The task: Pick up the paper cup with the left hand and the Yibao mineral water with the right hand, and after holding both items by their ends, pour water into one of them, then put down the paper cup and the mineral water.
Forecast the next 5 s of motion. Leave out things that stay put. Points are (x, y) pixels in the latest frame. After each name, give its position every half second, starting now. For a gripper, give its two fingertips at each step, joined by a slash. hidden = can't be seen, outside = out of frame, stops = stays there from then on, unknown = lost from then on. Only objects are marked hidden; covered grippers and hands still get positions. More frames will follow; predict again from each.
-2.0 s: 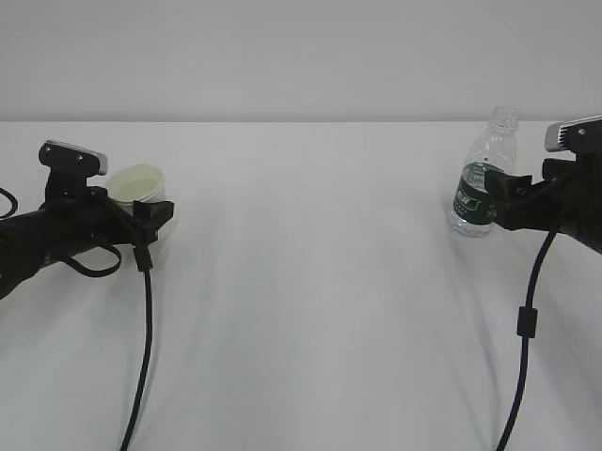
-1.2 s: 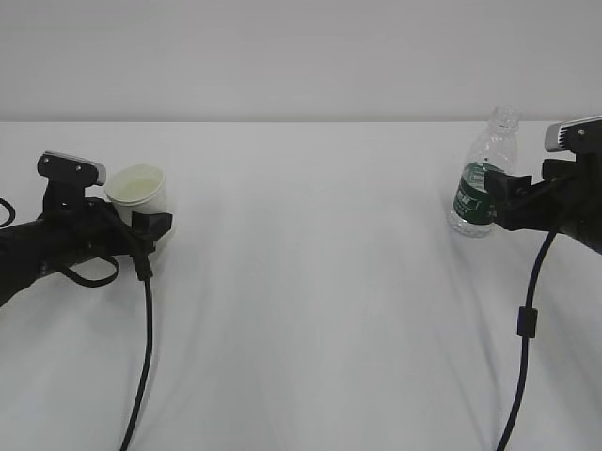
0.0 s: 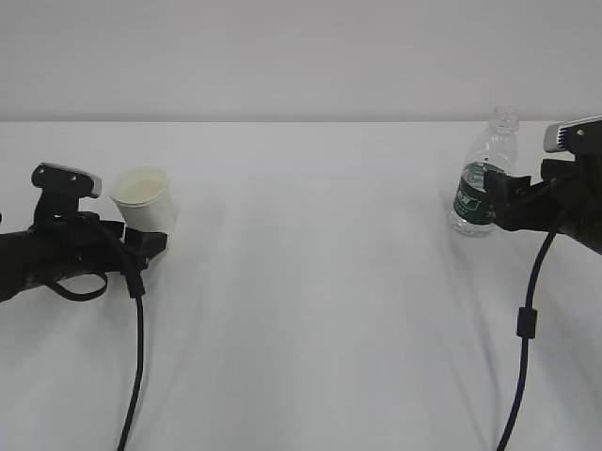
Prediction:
robot's left gripper: (125, 230)/(159, 239) (117, 229)/(152, 240) (102, 219)/(139, 230) (88, 196)/(126, 208) (74, 169)/(115, 176) (52, 132)/(96, 134) (42, 116)/(86, 118) (41, 114)/(85, 116) (24, 105)/(66, 107) outside/(42, 92) outside/(19, 84)
robot's right gripper: (491, 181)/(541, 170) (491, 181)/(540, 170) (491, 182)/(540, 170) (496, 167)/(547, 155) (507, 154)/(560, 144) (522, 129)/(578, 119) (524, 124)/(581, 115) (534, 111)/(593, 102) (555, 99)/outside (576, 89)/outside (595, 88)/outside

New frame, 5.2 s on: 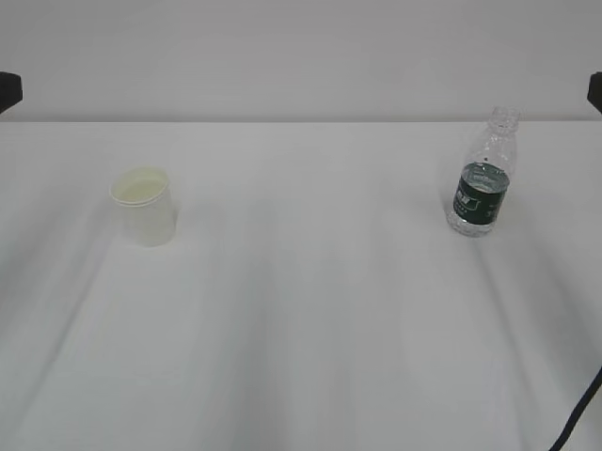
robot's left gripper: outside/(11, 81) outside outside outside outside outside outside outside outside outside outside
robot's right gripper: (600, 87)/outside outside outside outside outside outside outside outside stops

